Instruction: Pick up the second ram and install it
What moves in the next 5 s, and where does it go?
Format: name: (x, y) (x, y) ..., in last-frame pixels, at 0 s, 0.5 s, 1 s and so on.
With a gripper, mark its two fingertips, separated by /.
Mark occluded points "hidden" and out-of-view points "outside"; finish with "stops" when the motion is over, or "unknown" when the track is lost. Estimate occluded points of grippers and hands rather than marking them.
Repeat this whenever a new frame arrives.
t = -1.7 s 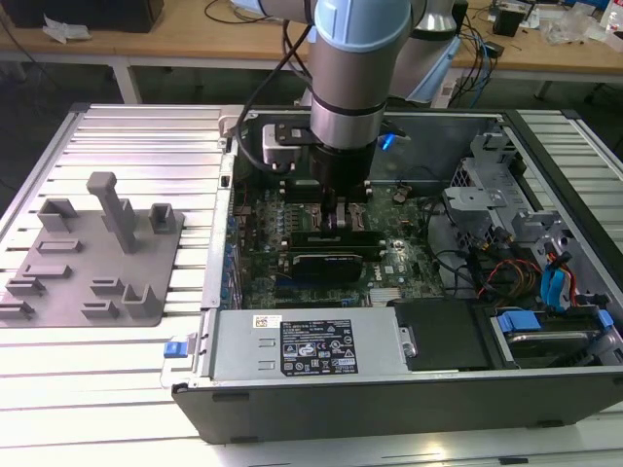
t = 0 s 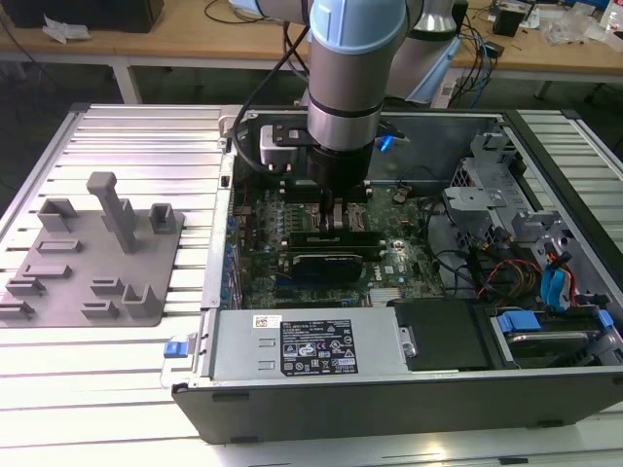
gripper: (323, 248)/(323, 248) (323, 249)/(323, 249) (323, 249)/(323, 249) (322, 249)/(322, 249) (322, 249)/(322, 249) (322, 251)/(322, 251) (321, 252)/(322, 253) (322, 245)/(322, 249) (325, 242)/(325, 246) (336, 242)/(337, 246) (337, 243)/(337, 243)

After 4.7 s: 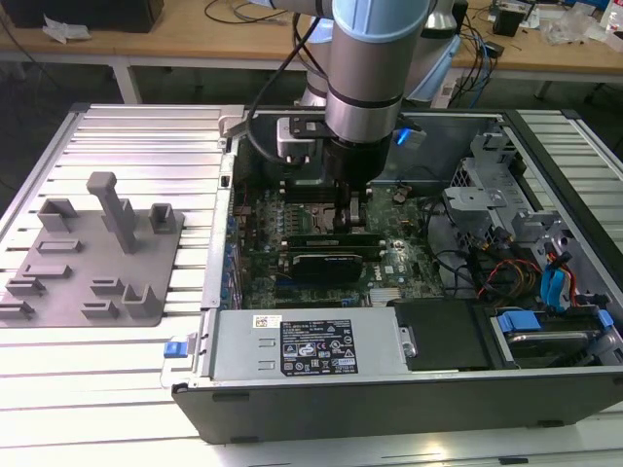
gripper: (336, 242)/(337, 245) (337, 241)/(337, 241) (337, 240)/(337, 240) (337, 240)/(337, 240) (337, 240)/(337, 240) (342, 240)/(342, 240) (347, 240)/(347, 240) (358, 240)/(358, 240) (365, 241)/(365, 241) (370, 244)/(370, 244) (369, 246)/(369, 246)

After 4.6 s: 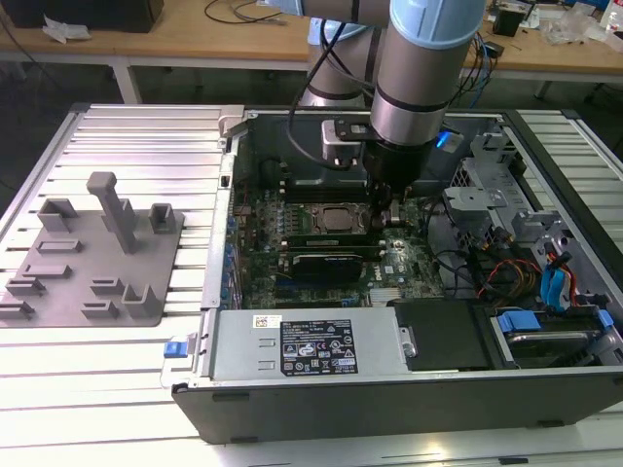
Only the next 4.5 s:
gripper: (370, 244)/(370, 244) (369, 247)/(369, 247) (368, 249)/(368, 249) (368, 250)/(368, 250) (369, 246)/(369, 246) (369, 244)/(369, 244) (362, 244)/(362, 244) (347, 245)/(347, 245) (323, 245)/(323, 245) (313, 245)/(313, 245)

